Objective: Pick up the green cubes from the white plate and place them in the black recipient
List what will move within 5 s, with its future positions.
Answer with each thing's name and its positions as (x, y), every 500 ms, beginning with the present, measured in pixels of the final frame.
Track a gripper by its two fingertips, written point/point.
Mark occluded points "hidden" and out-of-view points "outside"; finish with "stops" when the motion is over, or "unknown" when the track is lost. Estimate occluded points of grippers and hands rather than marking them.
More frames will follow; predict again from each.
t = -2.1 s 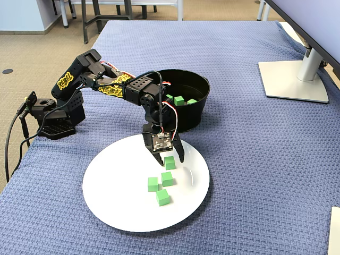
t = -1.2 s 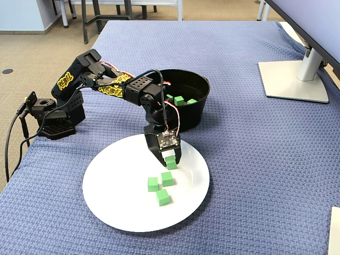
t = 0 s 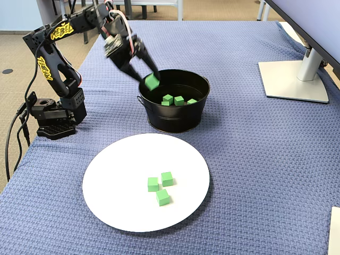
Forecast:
green cube: (152, 82) (181, 100) hidden hidden hidden hidden hidden hidden hidden hidden hidden
gripper: (152, 86)/(153, 85) (164, 74)/(175, 65) (146, 121)/(148, 119) (134, 174)/(143, 169) (141, 185)/(152, 176) (143, 189)/(155, 180) (147, 188)/(158, 179) (149, 193)/(159, 184) (149, 196)/(159, 187) (153, 196)/(162, 189) (153, 195)/(155, 193)

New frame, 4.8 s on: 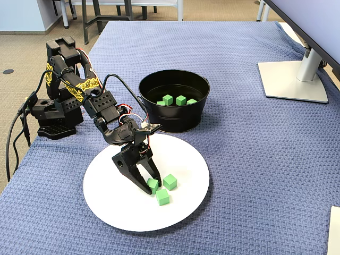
green cube: (152, 186) (151, 186) (152, 186) (153, 185) (155, 176) (154, 126) (161, 78) (185, 86) (196, 100) stops
gripper: (154, 195)/(157, 192) (149, 195)/(154, 191) (150, 194)/(155, 190) (153, 194)/(156, 192) (152, 194)/(154, 192) (154, 136)/(156, 135) (167, 70)/(169, 69) (167, 70)/(179, 59) (168, 131)/(181, 118) (166, 163)/(179, 152) (165, 175)/(176, 165)

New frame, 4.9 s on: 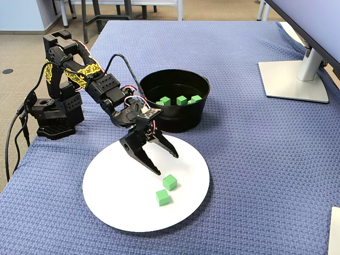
green cube: (170, 182) (170, 182) (170, 183) (169, 184) (168, 185) (165, 188) (157, 169) (150, 138) (147, 89) (169, 93) hidden
gripper: (163, 175)/(175, 164) (163, 181)/(175, 171) (160, 190)/(171, 180) (162, 194)/(172, 185) (164, 196)/(171, 190) (164, 196)/(167, 194) (162, 192)/(164, 191) (144, 147)/(146, 146) (147, 91)/(149, 90) (162, 70)/(172, 64) (164, 99)/(177, 88)

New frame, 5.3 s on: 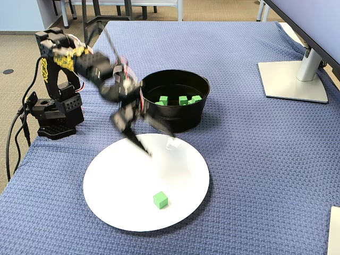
green cube: (160, 200) (160, 200) (160, 200) (160, 201) (159, 202) (151, 189) (137, 109) (156, 75) hidden hidden hidden
gripper: (155, 156)/(170, 145) (146, 200)/(162, 190) (146, 210)/(161, 200) (154, 208)/(166, 200) (157, 211)/(166, 204) (152, 200)/(154, 198) (138, 113)/(139, 112) (157, 76)/(159, 76) (159, 72)/(167, 67) (133, 96)/(133, 96) (117, 116)/(117, 116)

